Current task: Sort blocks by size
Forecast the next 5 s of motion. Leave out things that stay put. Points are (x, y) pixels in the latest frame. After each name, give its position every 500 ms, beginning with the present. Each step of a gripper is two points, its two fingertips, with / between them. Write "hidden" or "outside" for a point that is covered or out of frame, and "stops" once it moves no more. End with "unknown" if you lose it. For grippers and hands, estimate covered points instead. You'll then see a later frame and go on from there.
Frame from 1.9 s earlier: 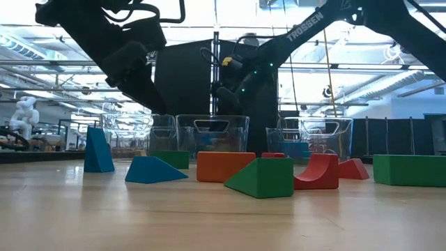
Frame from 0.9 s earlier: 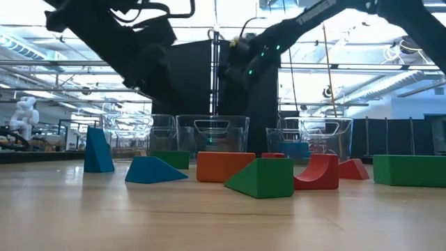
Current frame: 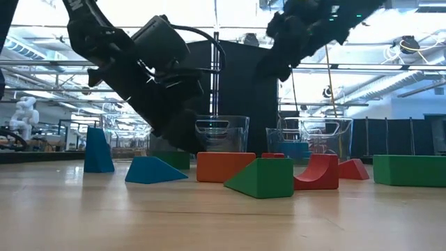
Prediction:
yellow arch block: hidden hidden hidden hidden (224, 156) (233, 141) (238, 129) (242, 119) (246, 108) (247, 100) (246, 70)
robot's left gripper: (199, 150)/(205, 155) (202, 152)/(208, 155) (203, 153)/(206, 155) (206, 153)/(207, 153) (212, 147)/(212, 147) (221, 139)/(222, 139) (228, 121)/(229, 120) (235, 110)/(236, 108) (234, 112)/(234, 110) (232, 109)/(235, 101) (209, 84)/(211, 75)
robot's right gripper: (254, 69)/(252, 77) (263, 50)/(260, 60) (261, 43)/(257, 54) (261, 41)/(257, 52) (259, 53)/(255, 63) (272, 75)/(265, 78) (291, 93)/(275, 85) (260, 118)/(249, 98) (246, 120)/(239, 107) (245, 110)/(240, 100) (244, 75)/(244, 71)

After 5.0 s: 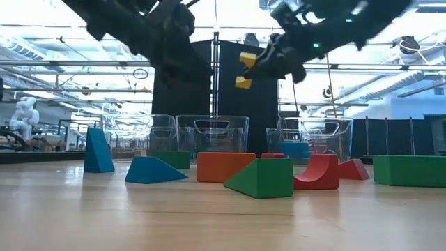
yellow arch block: (246, 70) (222, 81) (220, 124) (224, 134) (229, 147) (231, 151) stops
robot's left gripper: (209, 84)/(211, 75) (182, 114)/(184, 110) (162, 136)/(162, 135) (162, 135)/(163, 134) (162, 138)/(161, 137) (158, 151)/(161, 157) (161, 154)/(163, 159) (177, 139)/(179, 142) (229, 92)/(230, 86) (279, 103)/(285, 97) (279, 132)/(284, 130)
robot's right gripper: (244, 75)/(244, 71) (220, 81)/(220, 83) (219, 123)/(220, 124) (221, 122)/(222, 124) (221, 121)/(223, 125) (228, 86)/(228, 92) (244, 75)/(243, 81) (289, 92)/(284, 99) (310, 70)/(305, 80) (302, 79)/(302, 86) (304, 72)/(303, 80)

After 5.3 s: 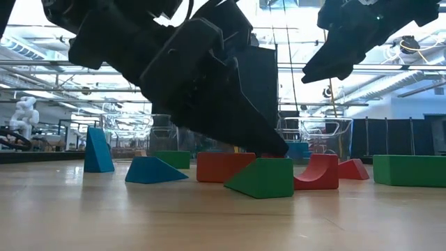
red arch block: (302, 172) (302, 172) (301, 172) (299, 172) (298, 172) (299, 172) (299, 172) (301, 154) (304, 112) (285, 80) (270, 62)
orange triangular block: (226, 167) (223, 162) (215, 165) (208, 167) (200, 169) (198, 168) (196, 166) stops
green wedge block: (263, 178) (265, 178) (273, 179) (282, 180) (291, 181) stops
robot's left gripper: (273, 150)/(284, 150) (270, 160)/(283, 159) (267, 169)/(274, 168) (254, 176)/(262, 182) (262, 170)/(263, 185) (282, 162)/(272, 169) (283, 174)/(274, 182) (283, 175)/(280, 179) (287, 134)/(287, 129) (261, 72)/(264, 66) (254, 69)/(258, 64)
robot's right gripper: (304, 72)/(303, 80) (304, 71)/(303, 80) (304, 71)/(303, 80) (303, 71)/(302, 79) (304, 71)/(303, 80) (304, 71)/(303, 80) (304, 71)/(302, 79) (304, 71)/(303, 80) (304, 81)/(302, 88) (296, 56)/(289, 65) (292, 43)/(284, 54)

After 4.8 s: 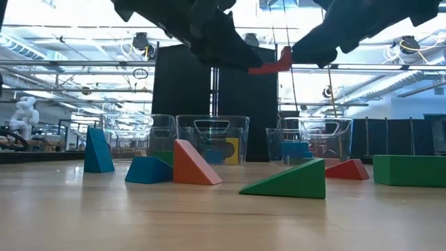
red arch block: (270, 62) (270, 62) (270, 61) (268, 61) (254, 64) (225, 89) (207, 125) (204, 136) (200, 148) (198, 157) (198, 157)
tall blue wedge block: (98, 152) (98, 152) (98, 152) (98, 152) (98, 152) (98, 152) (98, 152) (98, 152) (98, 152) (100, 152) (107, 153)
robot's left gripper: (255, 68)/(259, 63) (256, 68)/(260, 62) (256, 67)/(260, 61) (253, 71)/(258, 64) (208, 60)/(218, 56) (166, 88)/(174, 88) (136, 125)/(138, 131) (122, 142)/(120, 150) (130, 136)/(129, 145) (141, 140)/(139, 149) (146, 142)/(143, 150)
robot's right gripper: (294, 49)/(287, 59) (283, 51)/(276, 61) (277, 58)/(274, 63) (276, 59)/(274, 64) (256, 59)/(257, 63) (229, 85)/(231, 88) (209, 118)/(212, 119) (207, 125)/(210, 127) (209, 119)/(212, 122) (217, 75)/(218, 81) (223, 65)/(223, 72)

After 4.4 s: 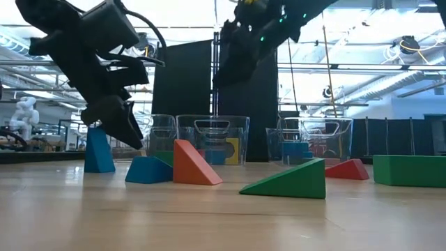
natural wood arch block: (147, 158) hidden hidden hidden hidden (176, 121) (189, 98) (191, 89) (195, 80) (194, 81) (197, 85)
tall blue wedge block: (98, 152) (106, 152) (113, 153) (120, 153) stops
robot's left gripper: (141, 138)/(140, 147) (145, 143)/(141, 150) (149, 146)/(144, 153) (147, 161)/(143, 168) (144, 160)/(144, 162) (166, 126)/(166, 125) (184, 99)/(185, 90) (183, 96)/(183, 85) (186, 90)/(186, 77) (188, 90)/(189, 74) (189, 82)/(190, 54)
robot's right gripper: (213, 83)/(214, 88) (223, 65)/(222, 72) (224, 67)/(224, 73) (224, 67)/(224, 73) (237, 83)/(235, 89) (261, 132)/(254, 134) (237, 114)/(230, 106) (214, 88)/(208, 74) (204, 92)/(200, 79) (204, 90)/(201, 81) (206, 93)/(204, 84)

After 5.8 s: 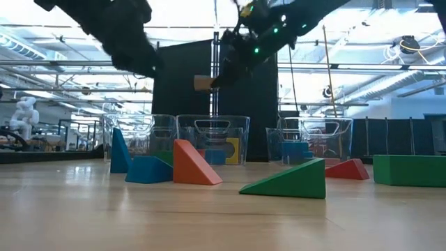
natural wood arch block: (206, 83) (202, 119) (206, 132) (206, 155) stops
robot's left gripper: (158, 78)/(162, 67) (157, 99)/(161, 94) (156, 120)/(161, 119) (160, 116)/(165, 116) (173, 105)/(178, 100) (203, 114)/(209, 110) (250, 115)/(256, 111) (302, 125)/(315, 122) (369, 148)/(395, 150) (380, 160)/(411, 165) (382, 158)/(405, 161)
robot's right gripper: (212, 87)/(214, 87) (209, 118)/(212, 120) (211, 126)/(213, 130) (214, 113)/(217, 117) (240, 78)/(239, 84) (280, 70)/(277, 78) (318, 84)/(313, 93) (336, 96)/(330, 103) (332, 95)/(327, 100) (328, 90)/(323, 96) (328, 90)/(323, 96)

